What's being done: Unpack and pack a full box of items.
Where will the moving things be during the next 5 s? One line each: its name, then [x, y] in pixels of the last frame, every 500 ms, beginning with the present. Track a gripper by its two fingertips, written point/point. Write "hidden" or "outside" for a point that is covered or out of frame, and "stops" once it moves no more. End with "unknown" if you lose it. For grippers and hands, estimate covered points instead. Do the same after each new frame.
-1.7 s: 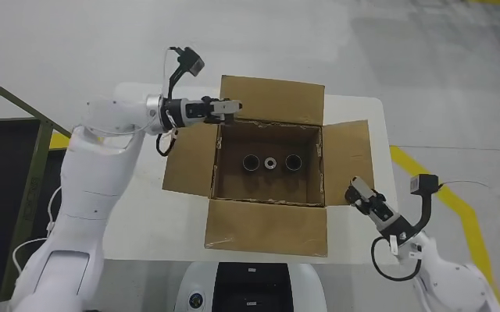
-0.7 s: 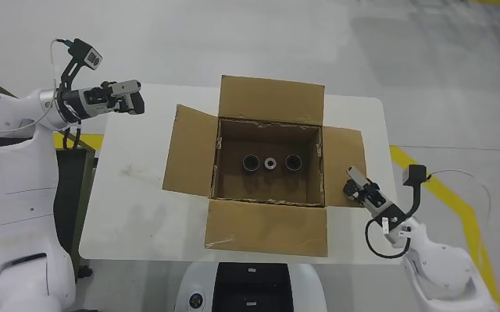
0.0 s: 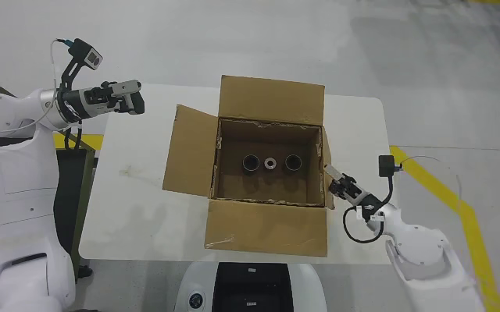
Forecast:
robot's right gripper: [325, 165]/[333, 180] [311, 153]/[325, 167] [306, 147]/[322, 160] [306, 139]/[333, 145] [261, 160]/[299, 153] [242, 176]/[283, 153] [241, 176]/[282, 153] [256, 172]/[293, 144] [262, 176]/[294, 146] [266, 177]/[295, 146] [268, 177]/[294, 149]

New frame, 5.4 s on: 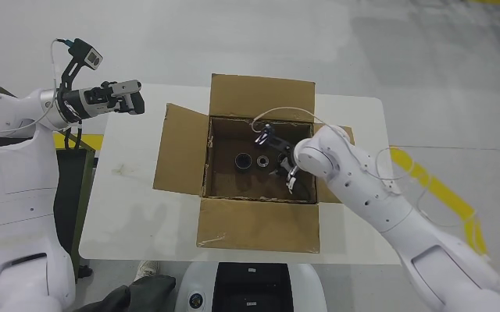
large hollow metal cylinder: [285, 161] [284, 161] [279, 161] [278, 159] [285, 155] [291, 146] [314, 145] [350, 151] [378, 157] [377, 163] [375, 168]
robot's right gripper: [268, 178]/[291, 151] [275, 175]/[288, 158] [272, 171]/[284, 157] [267, 174]/[278, 158] [269, 167]/[283, 151] [279, 153]/[295, 138] [312, 143]/[331, 130] [350, 149]/[370, 143] [370, 156]/[390, 154] [369, 160]/[388, 160] [365, 166]/[383, 169]

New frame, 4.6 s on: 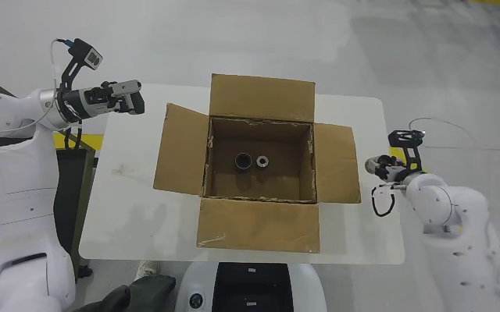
large hollow metal cylinder: [377, 165] [374, 169] [371, 173] stops
robot's right gripper: [368, 162]/[388, 163] [364, 167]/[381, 170] [363, 169]/[380, 172] [356, 170]/[385, 176] [362, 165]/[399, 172] [372, 152]/[418, 157] [338, 144]/[390, 135] [284, 155]/[329, 129] [252, 177]/[287, 141] [249, 179]/[280, 146] [253, 177]/[280, 148]

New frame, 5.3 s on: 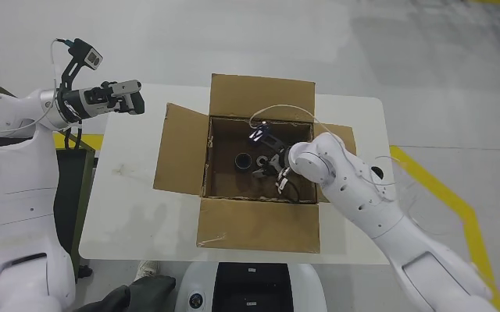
small silver metal bushing: [262, 161] [262, 161] [262, 161] [262, 158] [266, 155] [274, 157] [304, 156] [347, 163] [378, 180] [380, 194] [375, 197]
robot's right gripper: [252, 176]/[279, 148] [249, 177]/[275, 150] [249, 175]/[267, 155] [256, 163]/[262, 157] [259, 160]/[266, 153] [263, 159]/[271, 152] [293, 161]/[302, 155] [338, 163]/[348, 160] [374, 180]/[384, 180] [374, 191]/[383, 192] [369, 195]/[378, 196]

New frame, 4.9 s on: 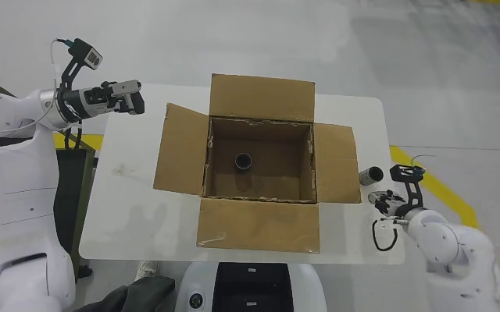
robot's right gripper: [371, 195]/[380, 196] [365, 192]/[374, 193] [367, 189]/[376, 191] [363, 188]/[375, 191] [359, 187]/[376, 192] [362, 179]/[404, 189] [368, 160]/[416, 167] [298, 154]/[349, 137] [244, 168]/[283, 138] [225, 178]/[258, 145] [228, 174]/[259, 145]

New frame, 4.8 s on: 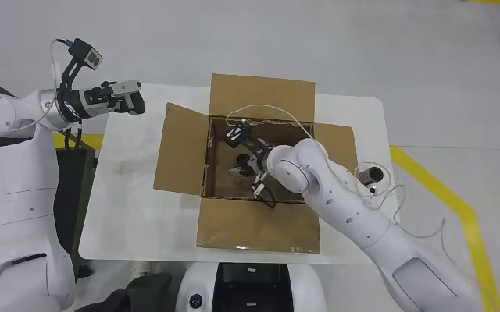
large hollow metal cylinder: [243, 161] [243, 161] [243, 161] [243, 156] [250, 148] [278, 140] [314, 143] [345, 160] [377, 177] [385, 197] [379, 212]
robot's right gripper: [229, 174]/[260, 144] [227, 177]/[257, 149] [226, 177]/[253, 152] [232, 167]/[245, 155] [236, 157]/[251, 144] [261, 145]/[279, 132] [299, 144]/[320, 134] [342, 148]/[364, 145] [375, 169]/[397, 170] [373, 190]/[393, 193] [372, 207]/[390, 212]

